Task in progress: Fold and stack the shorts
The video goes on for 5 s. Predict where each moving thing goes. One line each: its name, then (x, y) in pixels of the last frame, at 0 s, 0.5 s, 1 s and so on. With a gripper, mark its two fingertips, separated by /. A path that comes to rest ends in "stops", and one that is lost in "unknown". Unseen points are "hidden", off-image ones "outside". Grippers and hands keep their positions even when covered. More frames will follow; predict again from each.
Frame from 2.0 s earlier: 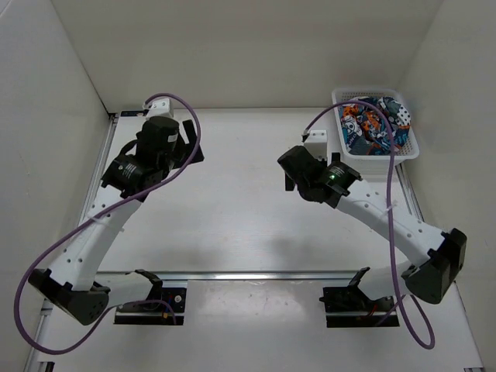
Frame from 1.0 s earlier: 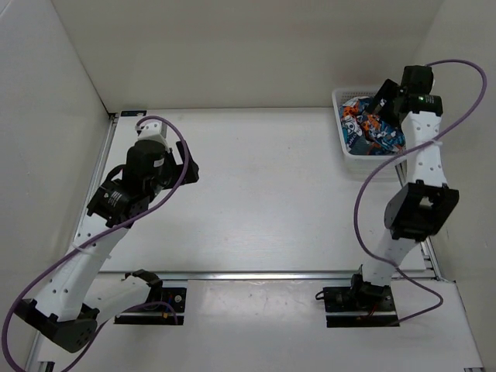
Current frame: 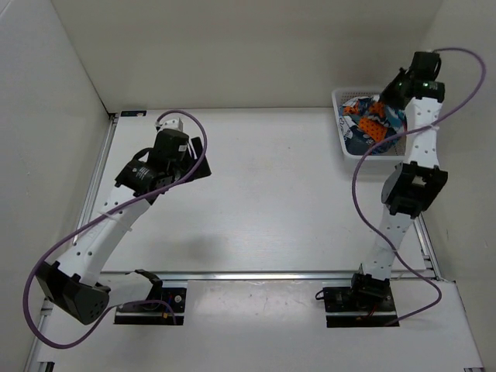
colorful patterned shorts: (375, 125) (316, 153) (293, 169) (291, 172) (290, 167) (287, 132) (241, 179) (248, 191) (256, 203) (262, 213) (256, 208)
robot's left gripper: (181, 174)/(207, 167) (165, 156)/(190, 143) (141, 168)/(165, 153) (208, 219)/(230, 211) (232, 209)/(235, 208) (196, 145)/(196, 145) (167, 154)/(167, 154) (211, 174)/(231, 171) (180, 209)/(201, 197) (201, 197)/(201, 197) (199, 190)/(199, 190)
robot's right gripper: (380, 98)/(380, 98) (280, 79)/(280, 79) (245, 172)/(270, 166) (337, 170)/(359, 184) (343, 168)/(344, 168) (322, 83)/(322, 83) (290, 164)/(290, 164) (301, 146)/(325, 151) (281, 197)/(308, 196) (207, 265)/(228, 246) (247, 244)/(247, 244)

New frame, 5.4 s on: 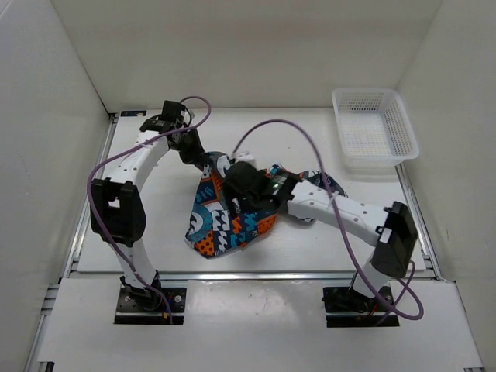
colorful patterned shorts: (252, 204) (257, 208) (258, 200) (256, 183) (231, 172) (221, 168) (221, 168) (220, 168) (214, 165) stops
robot's left gripper: (209, 163)/(209, 163) (201, 176)/(201, 176) (189, 182)/(189, 182) (198, 140)/(198, 140) (186, 157)/(204, 148) (168, 197)/(170, 195) (164, 223)/(179, 207) (170, 204)/(170, 204) (153, 157)/(153, 157) (155, 160)/(155, 160) (153, 153)/(153, 153)
robot's right gripper: (232, 211)/(255, 202) (200, 248)/(221, 233) (230, 236)/(230, 236) (277, 143)/(277, 143) (310, 149)/(320, 148) (278, 200)/(299, 202) (267, 210)/(287, 216) (272, 205)/(290, 213) (261, 191)/(273, 202) (231, 196)/(248, 198) (252, 209)/(267, 206)

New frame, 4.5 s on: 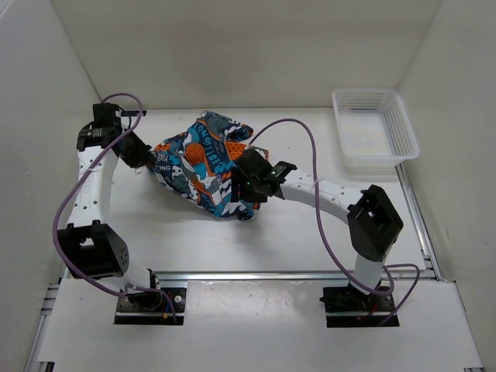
colorful patterned shorts: (211, 165) (210, 166) (209, 166) (209, 166) (214, 134) (242, 131) (254, 165) (255, 164) (257, 161) (252, 162) (250, 161)
robot's left gripper: (154, 159)/(154, 159) (153, 153)/(153, 153) (150, 153)/(150, 153) (150, 153)/(150, 153) (150, 118)/(150, 118) (178, 162)/(184, 157) (183, 194)/(187, 191) (191, 218)/(210, 206) (207, 200)/(207, 200) (188, 188)/(188, 188) (186, 191)/(186, 191)
robot's right gripper: (233, 199)/(250, 200) (253, 210)/(267, 207) (244, 214)/(262, 209) (242, 214)/(253, 211) (280, 139)/(280, 139) (311, 153)/(330, 153) (323, 202)/(323, 202) (325, 205)/(325, 205) (324, 205)/(333, 211) (312, 210)/(321, 221) (304, 198)/(308, 204)

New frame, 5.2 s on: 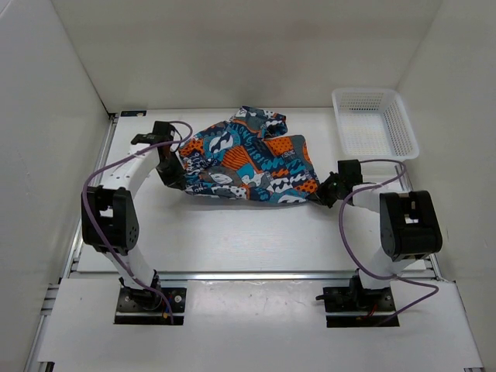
colorful patterned shorts: (250, 160) (249, 146) (268, 157) (273, 192) (258, 194) (241, 189) (234, 200) (231, 214) (230, 219) stops
robot's left gripper: (183, 188)/(183, 188) (171, 123)/(171, 123) (147, 130)/(147, 130) (167, 135)/(167, 135) (187, 151)/(187, 151) (174, 134)/(174, 134) (164, 163)/(164, 163) (155, 187)/(155, 187) (142, 205)/(160, 189) (148, 210)/(167, 195) (160, 192)/(161, 191)
robot's right gripper: (307, 197)/(307, 197) (334, 125)/(334, 125) (400, 112)/(400, 112) (386, 91)/(386, 91) (310, 116)/(310, 116) (296, 117)/(296, 117) (271, 190)/(271, 190) (265, 255)/(265, 255) (251, 281)/(269, 264) (273, 246)/(297, 246) (276, 236)/(291, 241)

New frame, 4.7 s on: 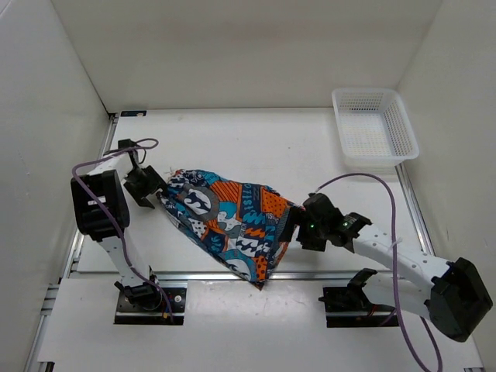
colorful patterned shorts: (230, 220) (226, 216) (228, 195) (229, 188) (229, 188) (225, 188) (227, 188) (232, 190) (239, 195) (243, 197) (243, 197)
robot's left gripper: (154, 206)/(167, 195) (160, 193)/(161, 192) (159, 197)/(160, 196) (148, 200)/(164, 185) (157, 203)/(167, 193) (156, 189)/(157, 188) (167, 152)/(169, 151) (181, 153)/(182, 153) (213, 160)/(215, 160) (251, 182)/(253, 182) (244, 181)/(269, 186)
robot's right gripper: (279, 239)/(301, 246) (276, 231)/(278, 232) (288, 180)/(289, 181) (277, 158)/(300, 162) (288, 156)/(313, 160) (299, 159)/(326, 164) (284, 183)/(299, 187) (271, 203)/(282, 207) (273, 201)/(273, 201) (272, 200)/(272, 200) (268, 196)/(280, 200)

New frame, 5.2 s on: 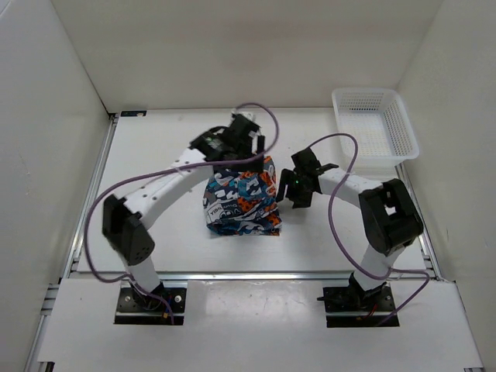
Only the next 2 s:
robot's left gripper: (232, 166)/(258, 168) (224, 190)/(224, 190) (226, 209)/(226, 209) (211, 179)/(231, 175) (162, 174)/(188, 164)
robot's right gripper: (276, 201)/(293, 206) (285, 183)/(285, 183) (261, 200)/(261, 200) (257, 174)/(280, 175) (322, 181)/(352, 187)

